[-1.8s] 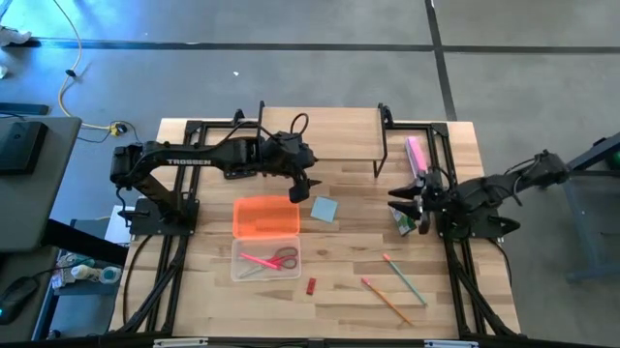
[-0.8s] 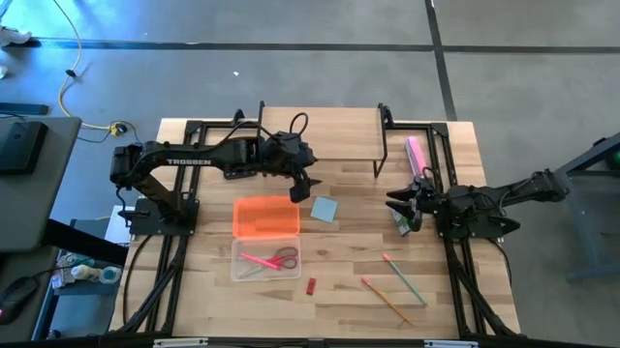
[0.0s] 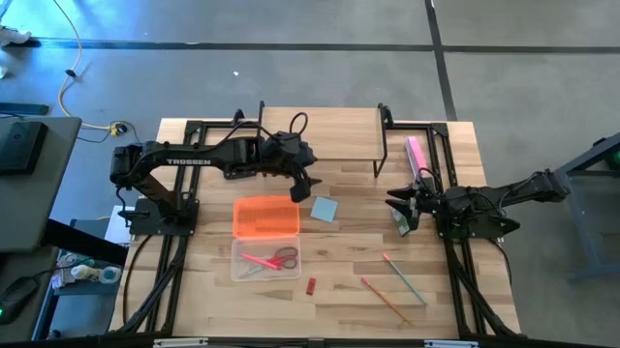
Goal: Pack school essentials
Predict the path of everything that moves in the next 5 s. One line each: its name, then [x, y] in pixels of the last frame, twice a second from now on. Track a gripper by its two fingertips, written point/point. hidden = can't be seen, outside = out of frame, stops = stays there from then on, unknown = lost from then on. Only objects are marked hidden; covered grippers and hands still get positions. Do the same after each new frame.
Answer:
robot's left gripper: [317, 161]/[321, 181] [318, 161]/[321, 182] [325, 165]/[325, 187] [324, 180]/[321, 202] [327, 188]/[322, 212] [327, 194]/[321, 217] [326, 198]/[322, 220] stops

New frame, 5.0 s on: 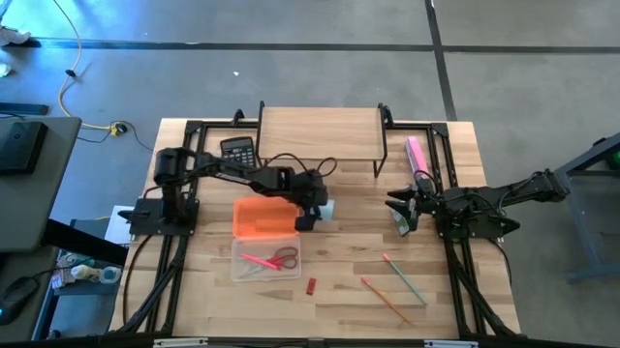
blue sticky note pad: [321, 208] [299, 208] hidden hidden hidden [281, 258] stops
pink highlighter: [260, 261] [260, 261] [260, 261] [260, 261] [260, 262] [260, 263] [258, 272] stops
robot's left gripper: [323, 201]/[320, 220] [298, 201]/[299, 221] [282, 219]/[283, 240] [276, 239]/[277, 261] [280, 248]/[280, 269] [280, 246]/[280, 271] [284, 247]/[283, 273] [291, 234]/[290, 262] [304, 219]/[305, 246] [305, 197]/[312, 220] [303, 192]/[313, 213]

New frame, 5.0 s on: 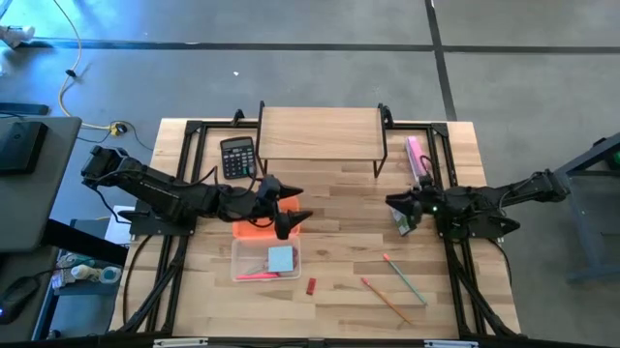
teal pencil: [405, 279] [405, 279] [405, 279] [405, 279] [405, 279] [401, 281] [393, 280] [383, 279] [372, 278] [353, 266] [332, 247]
robot's left gripper: [303, 192]/[313, 213] [303, 192]/[312, 213] [303, 193]/[312, 214] [303, 193]/[312, 214] [302, 194]/[311, 215] [302, 194]/[311, 215] [302, 194]/[311, 216] [301, 206]/[307, 229] [298, 223]/[299, 247] [300, 233]/[297, 257] [304, 234]/[300, 259]
robot's right gripper: [385, 201]/[385, 198] [390, 211]/[391, 206] [386, 242]/[392, 237] [385, 257]/[392, 252] [383, 259]/[390, 254] [386, 259]/[393, 255] [392, 257]/[394, 256] [386, 257]/[387, 256] [362, 251]/[363, 250] [344, 237]/[344, 236] [330, 216]/[331, 215]

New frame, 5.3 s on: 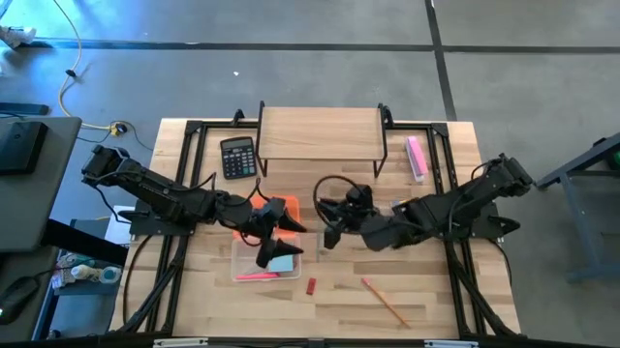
teal pencil: [318, 233] [312, 227] [308, 217] [307, 215] [302, 221] [282, 234] [271, 243] [268, 253] [268, 258] [268, 261] [267, 263]
robot's left gripper: [306, 231]/[304, 251] [312, 221]/[311, 230] [313, 212]/[313, 216] [313, 214]/[313, 215] [309, 220]/[309, 221] [286, 242]/[286, 243] [268, 247]/[268, 248] [265, 258]/[265, 259] [263, 261]/[264, 263] [264, 256]/[266, 263] [268, 239]/[270, 247]
robot's right gripper: [317, 203]/[318, 202] [307, 193]/[308, 191] [304, 184]/[305, 183] [303, 185]/[304, 184] [305, 187]/[312, 178] [320, 183]/[327, 174] [321, 180]/[329, 170] [323, 181]/[331, 171] [323, 181]/[331, 172] [325, 181]/[333, 172] [343, 201]/[350, 193]

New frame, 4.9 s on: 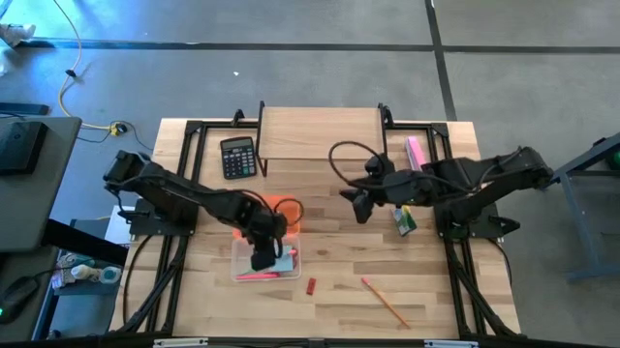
orange pencil: [386, 303] [386, 303] [386, 303] [386, 303] [385, 304] [384, 304] [384, 305] [371, 309] [337, 295] [296, 261] [277, 243]
robot's left gripper: [269, 245]/[271, 252] [266, 221]/[267, 228] [259, 207]/[262, 214] [264, 213]/[266, 220] [264, 213]/[266, 220] [264, 213]/[266, 220] [259, 215]/[261, 222] [243, 222]/[244, 229] [227, 215]/[228, 222] [223, 208]/[224, 215] [222, 207]/[223, 215]
robot's right gripper: [339, 192]/[346, 184] [355, 230]/[364, 223] [357, 262]/[366, 253] [360, 282]/[368, 273] [360, 284]/[368, 276] [363, 286]/[370, 280] [364, 286]/[365, 285] [354, 289]/[355, 289] [321, 272]/[321, 271] [278, 238]/[278, 237] [264, 222]/[264, 222]

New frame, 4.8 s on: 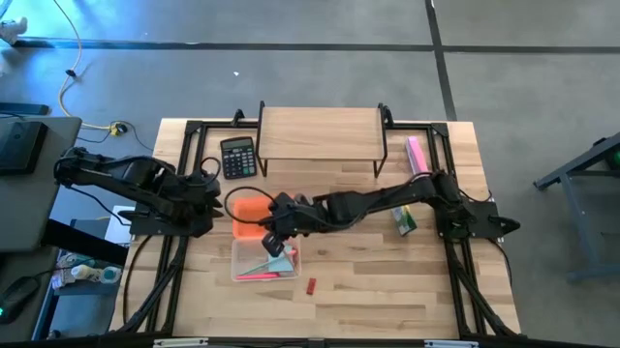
orange pencil: [279, 246] [274, 240] [272, 250] [271, 253] [264, 265] stops
robot's right gripper: [267, 227]/[267, 226] [259, 223]/[260, 222] [257, 237]/[257, 236] [258, 244]/[259, 244] [258, 247]/[260, 240] [268, 237]/[270, 230] [285, 230]/[289, 223] [300, 256]/[307, 252] [304, 274]/[316, 269] [306, 277]/[320, 273] [309, 281]/[323, 280]

